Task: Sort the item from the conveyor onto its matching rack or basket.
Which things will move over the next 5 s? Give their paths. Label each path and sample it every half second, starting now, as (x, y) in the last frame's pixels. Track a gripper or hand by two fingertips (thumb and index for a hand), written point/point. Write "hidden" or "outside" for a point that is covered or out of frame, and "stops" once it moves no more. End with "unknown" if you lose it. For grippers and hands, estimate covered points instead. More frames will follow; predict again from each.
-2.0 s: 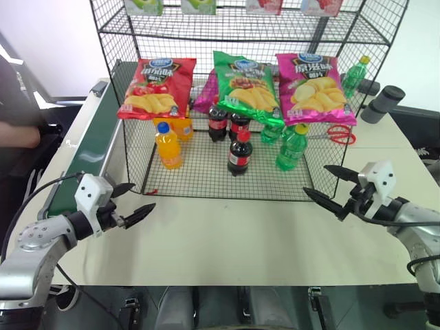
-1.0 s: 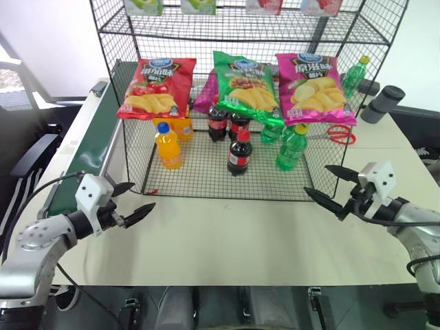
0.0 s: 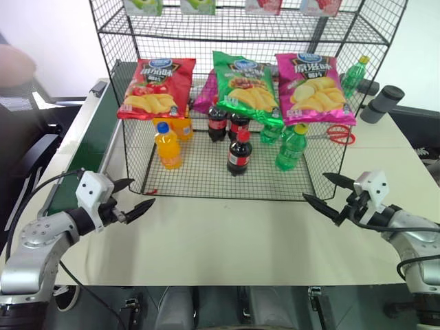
cola bottle with red cap: (239, 153) (239, 153) (236, 154) (59, 90) (82, 57) (110, 60) (108, 68) (102, 76) (100, 86) (91, 97) (85, 109)
left gripper: (135, 179)/(155, 199) (134, 179)/(155, 197) (130, 183)/(153, 200) (125, 174)/(149, 189) (125, 166)/(150, 180) (127, 165)/(152, 180) (127, 167)/(151, 179) (90, 159)/(118, 168) (50, 168)/(84, 166) (53, 165)/(86, 160) (52, 167)/(84, 162)
right gripper: (322, 174)/(302, 193) (320, 171)/(300, 191) (319, 173)/(300, 192) (322, 163)/(301, 181) (321, 159)/(300, 177) (318, 159)/(297, 177) (316, 164)/(295, 181) (306, 167)/(287, 185) (274, 165)/(256, 187) (265, 164)/(248, 188) (264, 162)/(247, 185)
human hand: outside (235, 136)/(245, 140) (236, 133)/(247, 138) outside (75, 29)/(90, 30) (88, 37)/(101, 29) outside outside outside outside outside

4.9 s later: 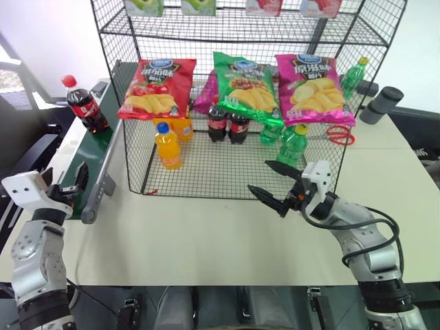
cola bottle with red cap: (86, 107) (79, 120) (71, 134) (62, 150) (56, 165) (76, 135) (172, 165) (210, 177) (221, 176) (226, 169) (231, 161)
left gripper: (52, 167)/(85, 162) (49, 168)/(82, 163) (48, 170)/(81, 165) (47, 171)/(80, 166) (47, 172)/(76, 167) (77, 142)/(107, 143) (170, 168)/(190, 184) (205, 178)/(221, 199) (205, 178)/(221, 201) (187, 177)/(204, 199) (168, 176)/(186, 198)
right gripper: (265, 162)/(247, 185) (263, 162)/(245, 185) (262, 162)/(244, 186) (261, 163)/(244, 186) (261, 163)/(244, 187) (256, 165)/(240, 189) (239, 164)/(225, 190) (226, 163)/(211, 189) (223, 162)/(207, 182) (230, 155)/(214, 171) (238, 148)/(221, 161)

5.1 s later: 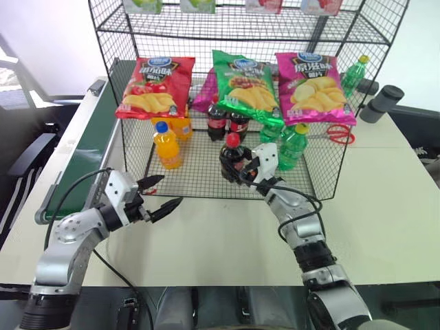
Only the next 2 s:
cola bottle with red cap: (232, 159) (232, 152) (233, 150) stops
left gripper: (164, 176)/(183, 197) (164, 174)/(183, 195) (165, 173)/(185, 194) (160, 173)/(180, 193) (146, 174)/(168, 193)
right gripper: (239, 146)/(222, 159) (238, 142)/(221, 152) (247, 139)/(221, 148) (277, 143)/(255, 160) (327, 162)/(305, 183)

